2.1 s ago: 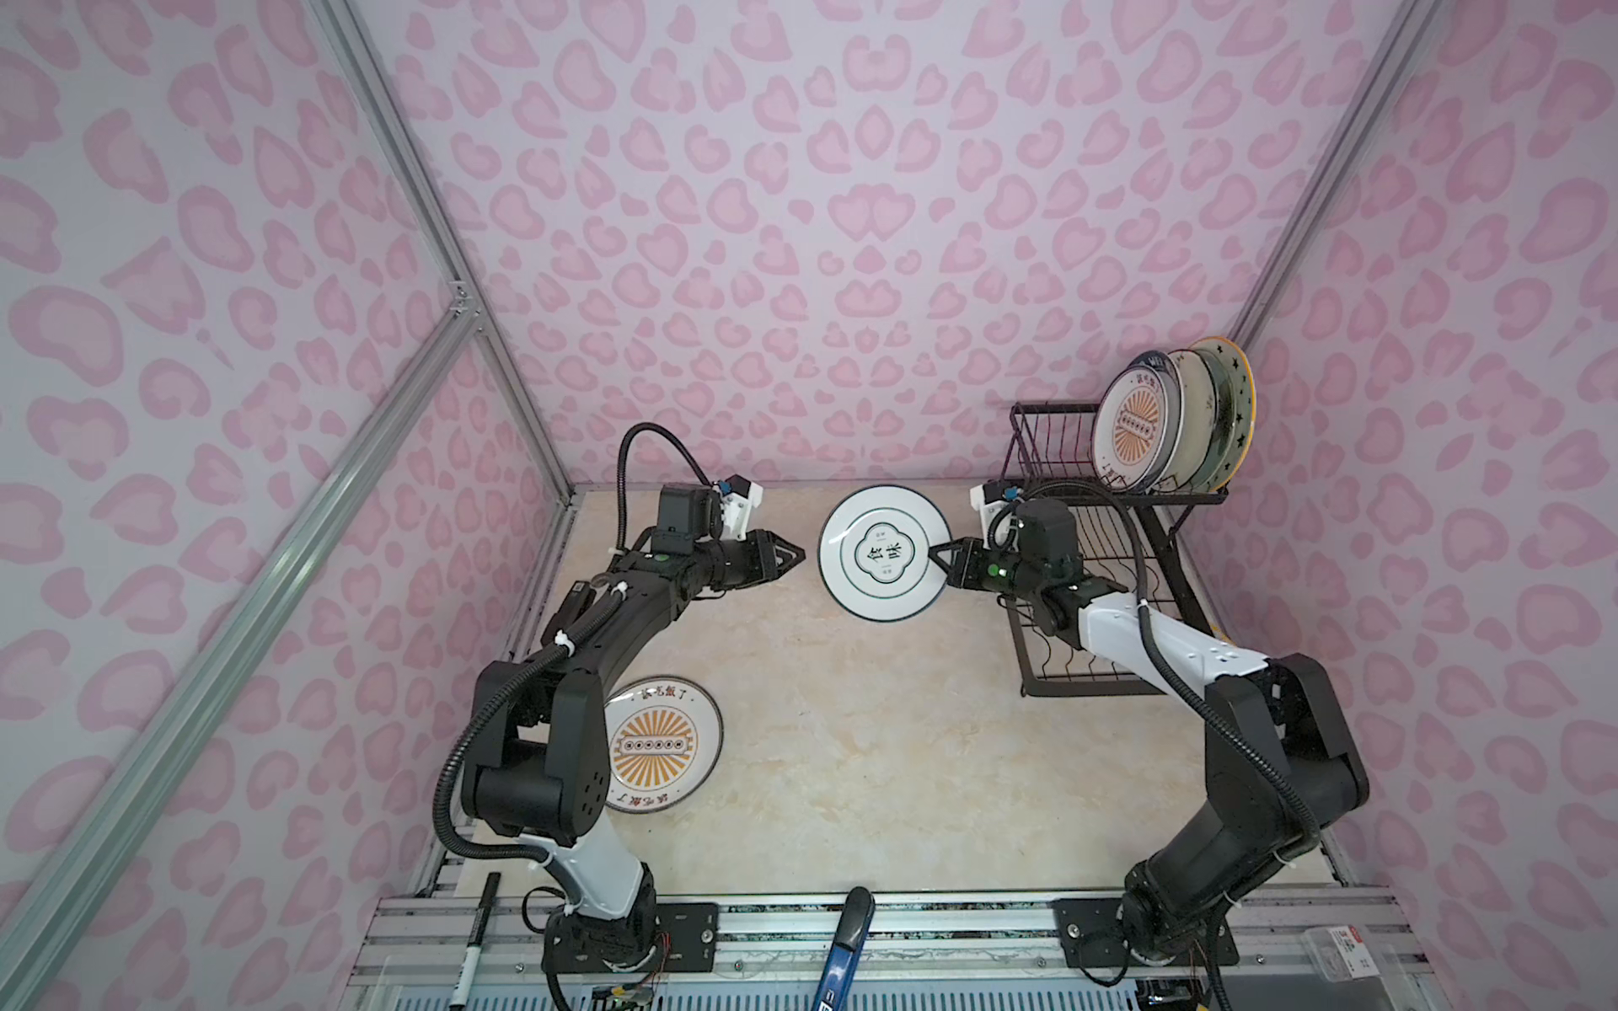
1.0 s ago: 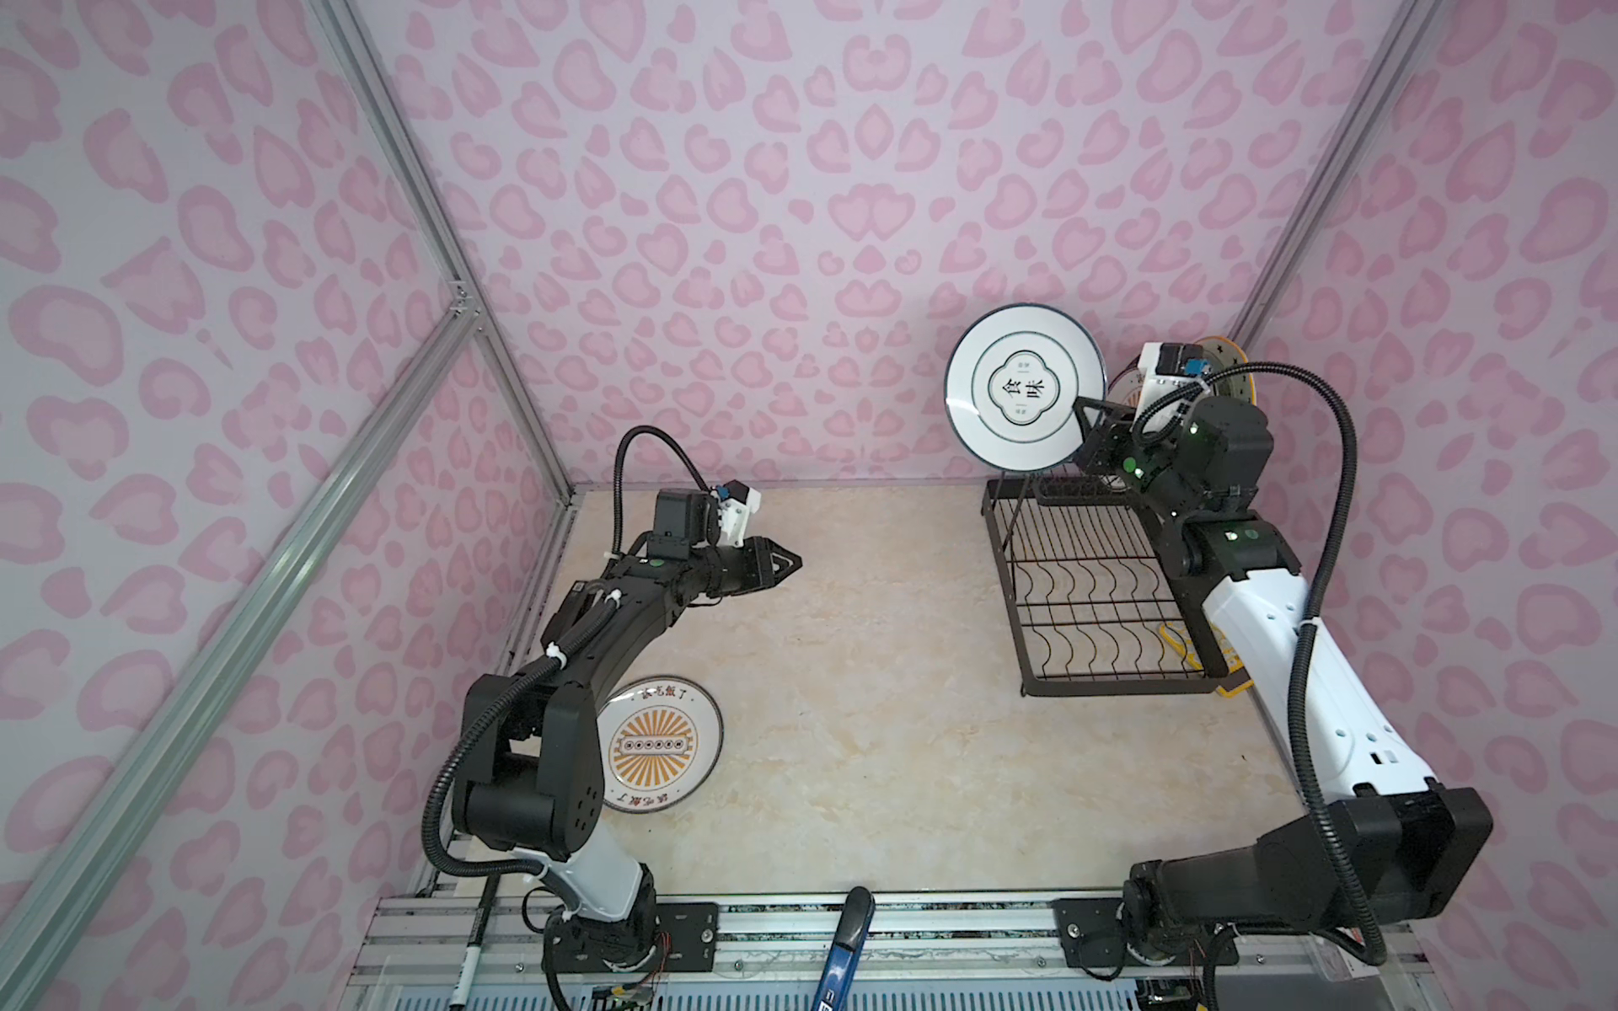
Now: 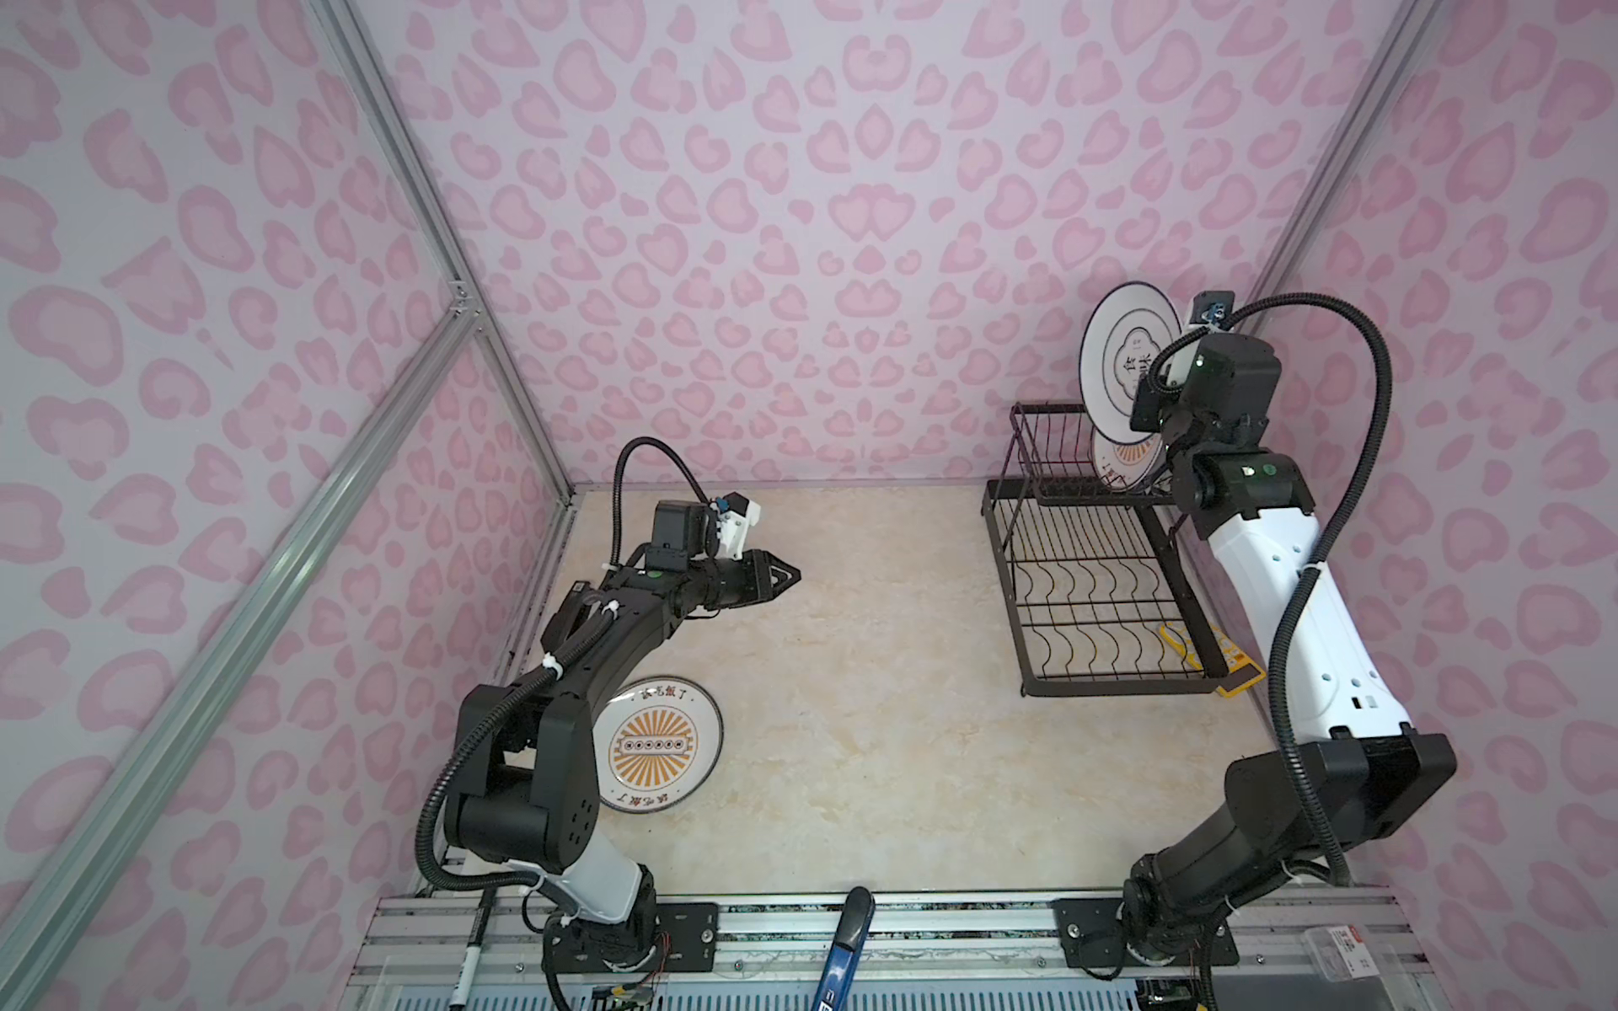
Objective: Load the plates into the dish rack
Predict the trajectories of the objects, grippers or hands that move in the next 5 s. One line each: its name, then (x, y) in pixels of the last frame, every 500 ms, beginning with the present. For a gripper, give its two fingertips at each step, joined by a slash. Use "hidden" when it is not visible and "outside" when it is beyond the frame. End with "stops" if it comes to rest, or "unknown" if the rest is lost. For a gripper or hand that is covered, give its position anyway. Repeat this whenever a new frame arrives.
white plate with black rim and emblem: (1130, 361) (1117, 381) (1105, 393) (1101, 404) (1095, 413) stops
robot's left gripper: (789, 578)/(800, 575) (788, 582)/(800, 579) (787, 590)/(798, 588) (786, 590)/(797, 588) (784, 593)/(795, 591) (782, 592)/(794, 590) (779, 590)/(792, 587) (777, 589)/(790, 586) (763, 581)/(777, 578) (710, 643)/(728, 635) (695, 725)/(716, 714)
robot's right gripper: (1177, 369)/(1180, 369) (1155, 383)/(1158, 383) (1138, 391)/(1140, 391) (1134, 397)/(1136, 397) (1126, 410)/(1128, 410) (1121, 421)/(1123, 421) (1107, 426)/(1136, 426) (1112, 414)/(1154, 415) (1093, 405)/(1138, 407) (980, 445)/(1018, 439) (918, 505)/(949, 496)

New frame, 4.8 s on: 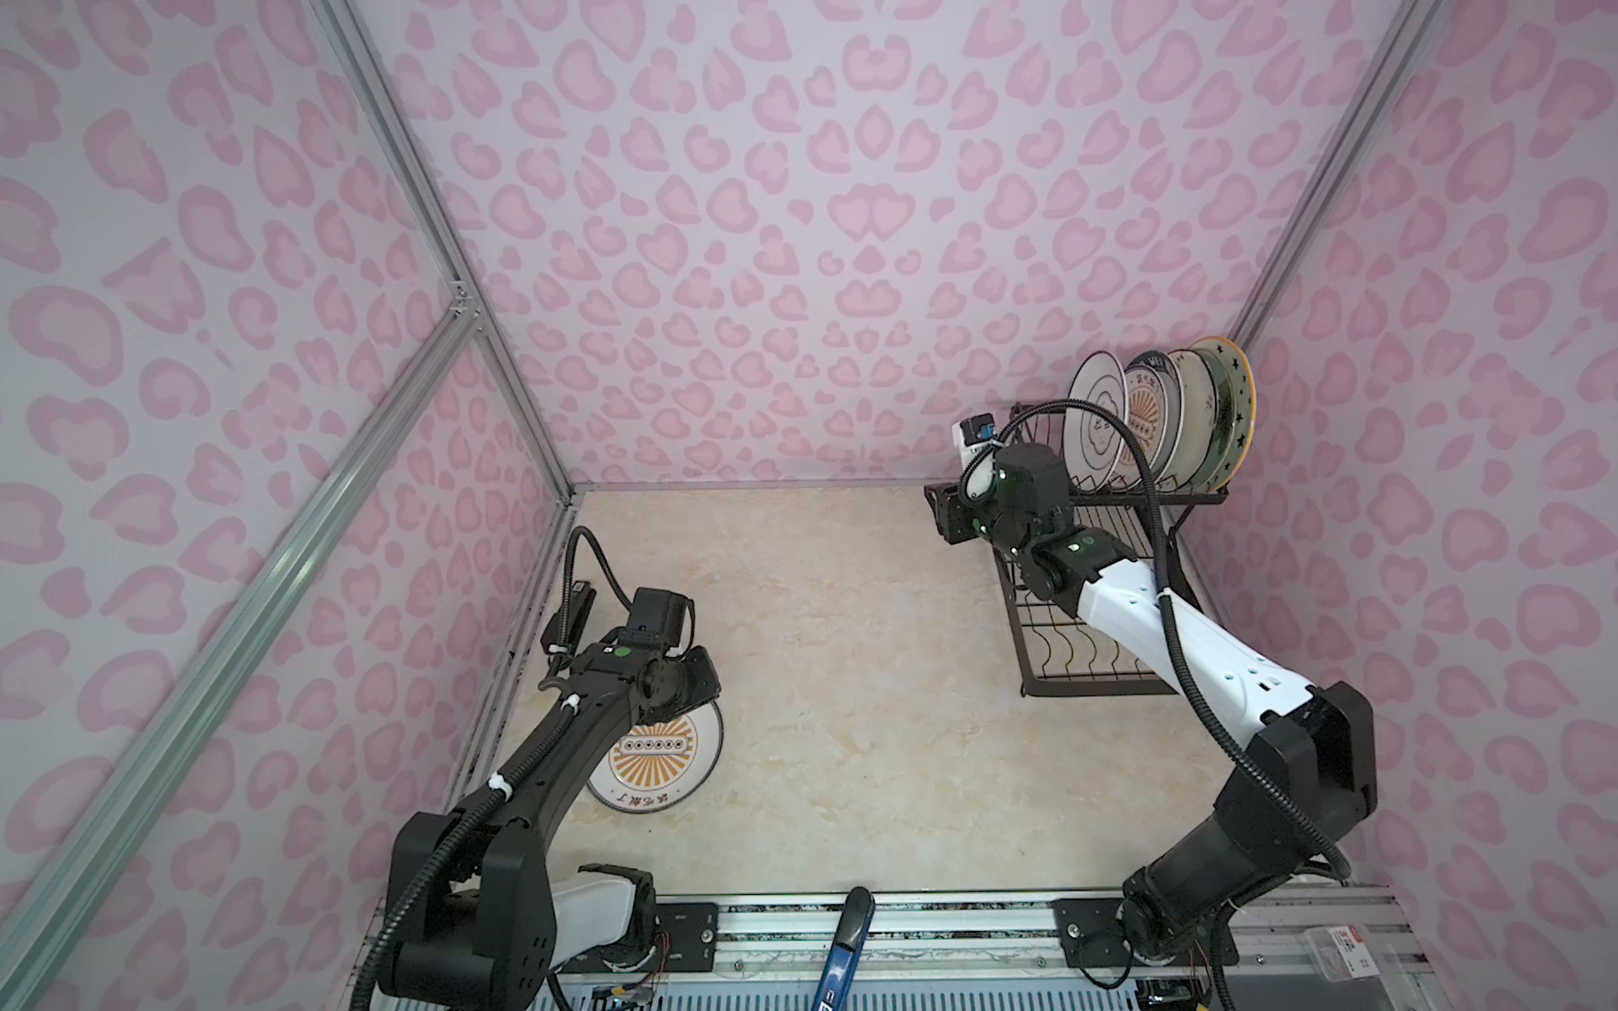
white plate with orange sunburst: (655, 743) (655, 743) (699, 721) (743, 699) (765, 686) (772, 679) (778, 672) (781, 670) (784, 670) (788, 670) (795, 661)
robot's left gripper: (690, 696)/(712, 685) (712, 726)/(732, 715) (730, 715)/(749, 704) (773, 677)/(789, 668) (808, 626)/(823, 618) (784, 609)/(800, 602) (720, 668)/(738, 657) (715, 688)/(734, 677) (714, 693)/(733, 682) (725, 696)/(735, 690) (737, 683)/(741, 680)
robot's right gripper: (929, 488)/(961, 480) (916, 507)/(947, 498) (918, 503)/(949, 494) (919, 504)/(950, 495) (923, 507)/(954, 498) (913, 521)/(944, 514) (910, 527)/(940, 519) stops

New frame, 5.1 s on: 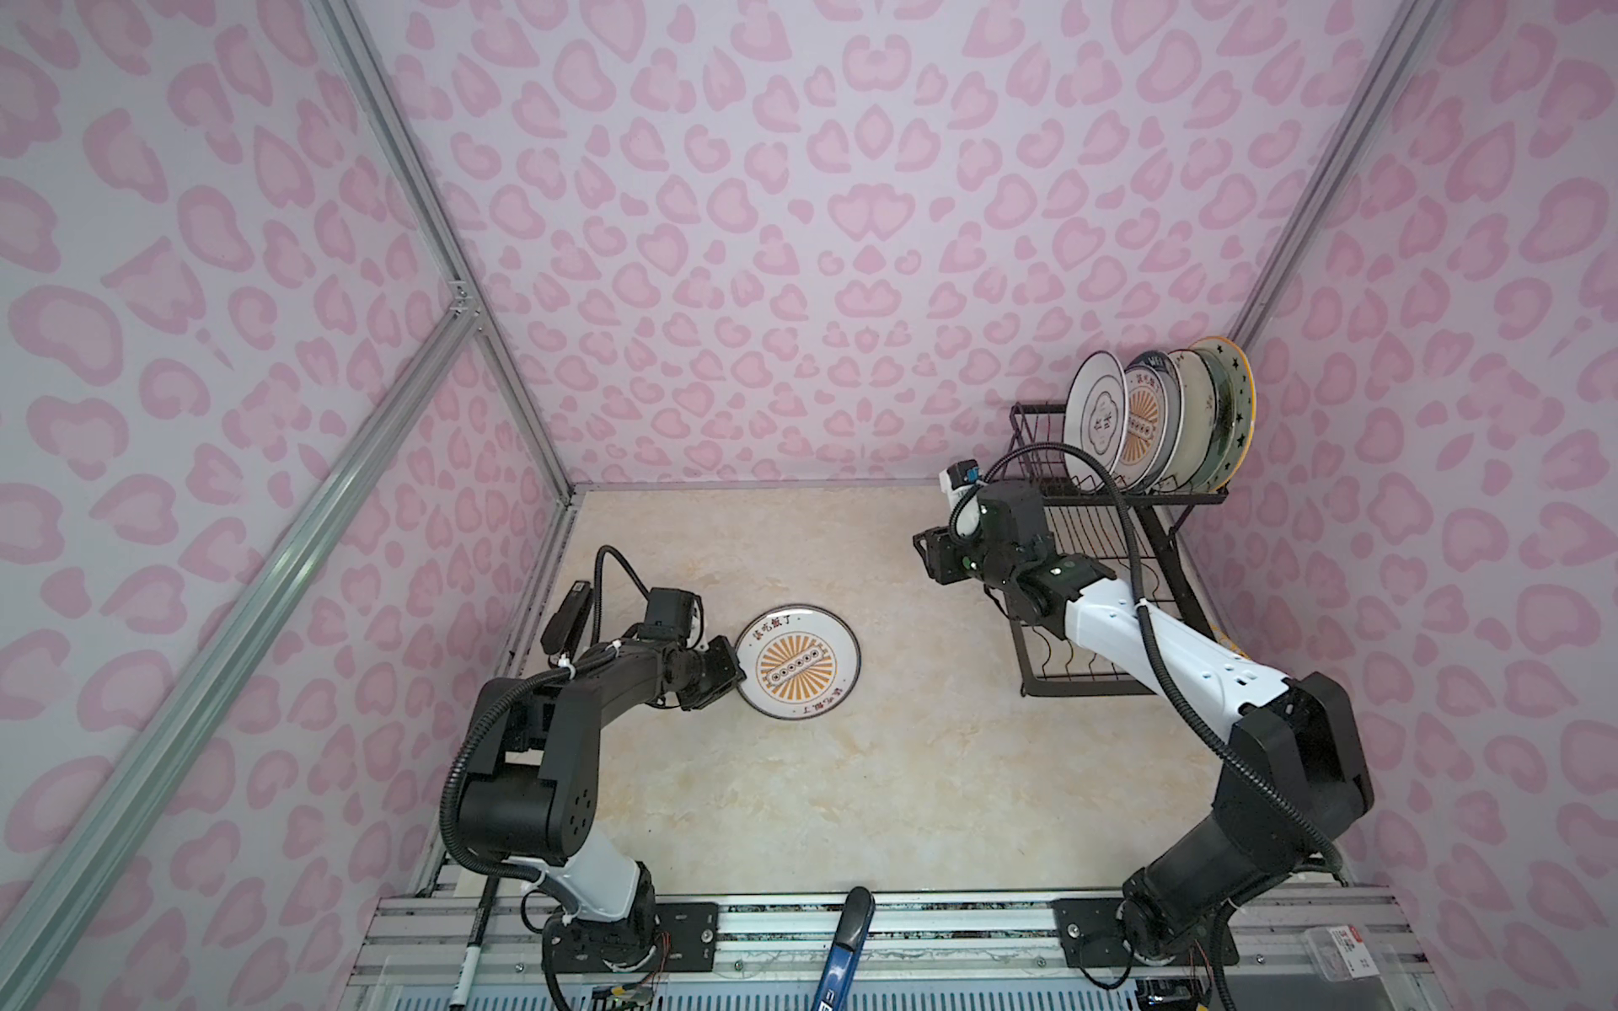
white plate with orange sunburst: (796, 660) (802, 647) (806, 639) (812, 620) (821, 603) (824, 596) (824, 592) (838, 567) (852, 541) (866, 515) (926, 468)
robot's left gripper: (738, 681)/(743, 678) (746, 660)/(749, 658) (751, 645)/(753, 644) (758, 630)/(760, 629) (766, 612)/(768, 611) (769, 605)/(771, 604) stops
robot's right gripper: (915, 540)/(946, 532) (909, 569)/(938, 564) (891, 582)/(917, 582) (882, 592)/(909, 595) (877, 594)/(902, 598) (875, 591)/(886, 593) (872, 586)/(876, 587) (872, 582)/(873, 583) (888, 561)/(889, 561) (917, 508)/(919, 508) (978, 442)/(980, 442)

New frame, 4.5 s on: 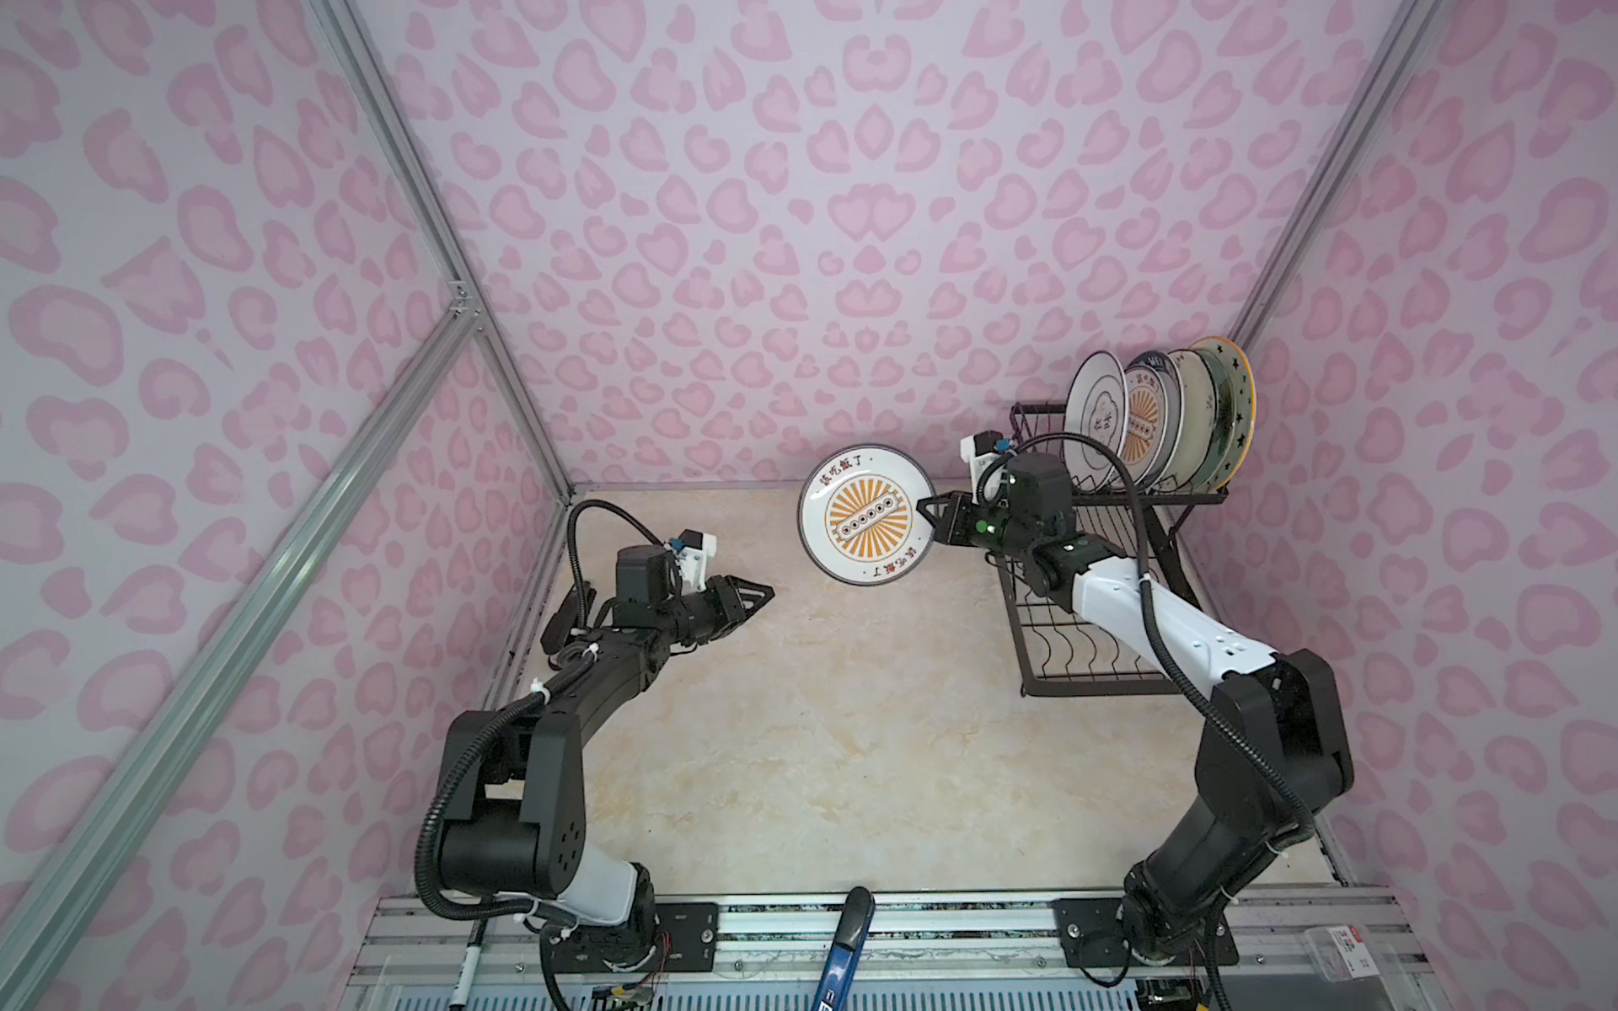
white plate with orange sunburst: (867, 513) (930, 464) (994, 416) (1052, 376) (1086, 370) (1096, 366) (1080, 378) (1064, 390) (1054, 402) hidden hidden
robot's right gripper: (920, 504)/(922, 504) (983, 438)/(984, 439) (1058, 399)/(1059, 400) (1116, 386)/(1118, 387) (1152, 380)/(1154, 381) (1145, 364)/(1148, 364) (1116, 358)/(1119, 358) (1102, 370)/(1104, 370) (1093, 381)/(1095, 381) (1085, 393)/(1087, 392) (1083, 401)/(1085, 400)

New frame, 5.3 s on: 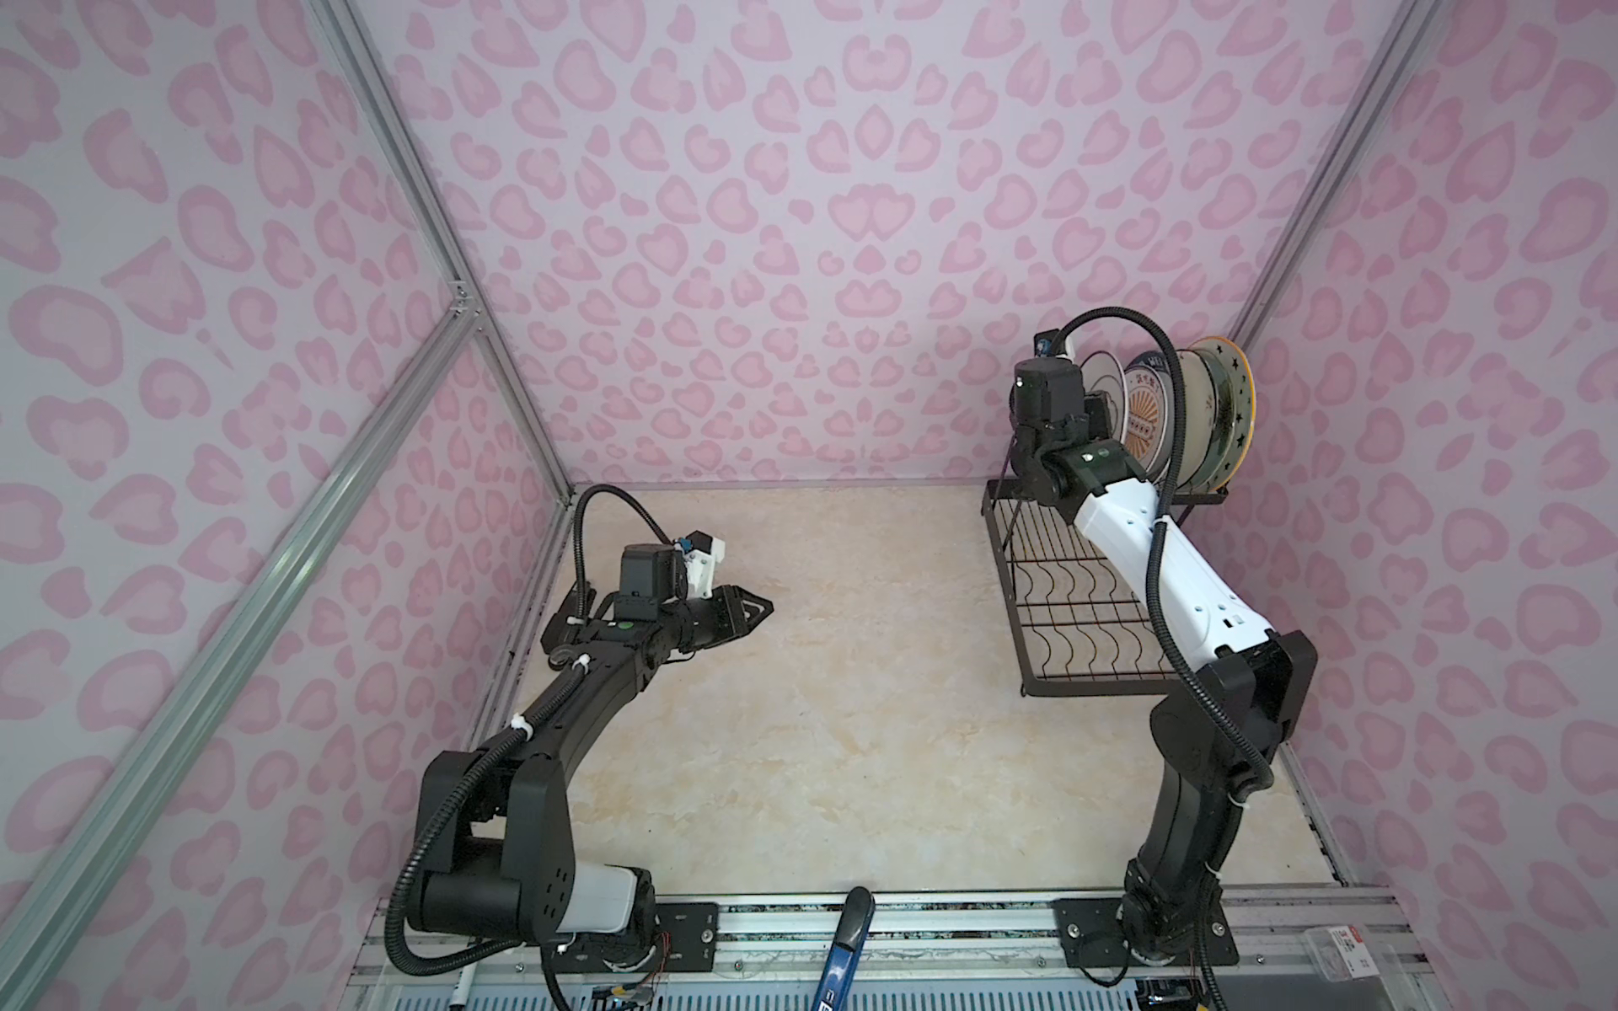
robot's left gripper: (760, 612)/(771, 607) (759, 609)/(771, 604) (758, 608)/(770, 603) (758, 608)/(770, 603) (757, 608)/(769, 603) (752, 599)/(765, 594) (734, 569)/(750, 564) (708, 534)/(753, 523) (674, 511)/(730, 503) (596, 560)/(658, 539) (561, 624)/(621, 592)
robot's right gripper: (1082, 405)/(1084, 405) (1082, 409)/(1084, 408) (1075, 410)/(1087, 408) (1072, 410)/(1093, 407) (1074, 403)/(1105, 399) (1085, 396)/(1123, 393) (1061, 407)/(1115, 403) (1035, 435)/(1114, 428) (1058, 474)/(1138, 471) (1064, 523)/(1137, 523) (1072, 552)/(1139, 556)

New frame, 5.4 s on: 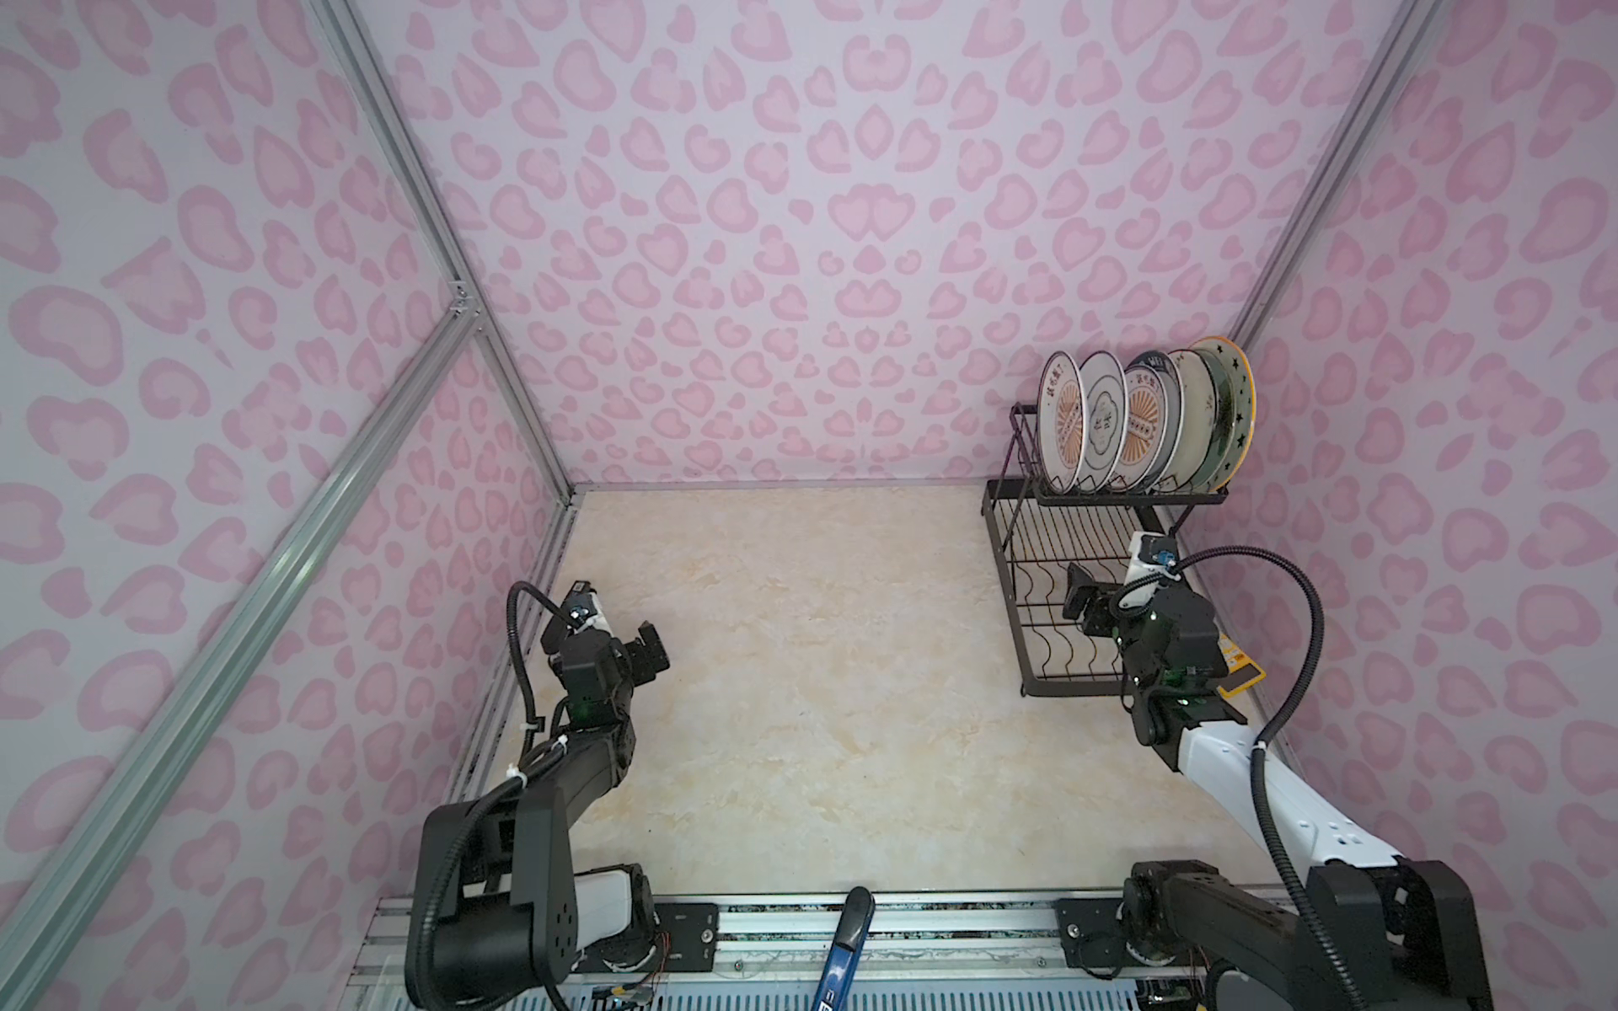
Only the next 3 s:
robot's left gripper: (587, 646)/(646, 625) (633, 606)/(687, 604) (631, 606)/(685, 602) (632, 620)/(689, 621) stops
robot's right gripper: (1074, 566)/(1140, 572) (1089, 579)/(1155, 590) (1102, 575)/(1171, 588) (1103, 580)/(1172, 594) (1103, 597)/(1169, 612) (1084, 619)/(1149, 631) (1065, 611)/(1128, 616)

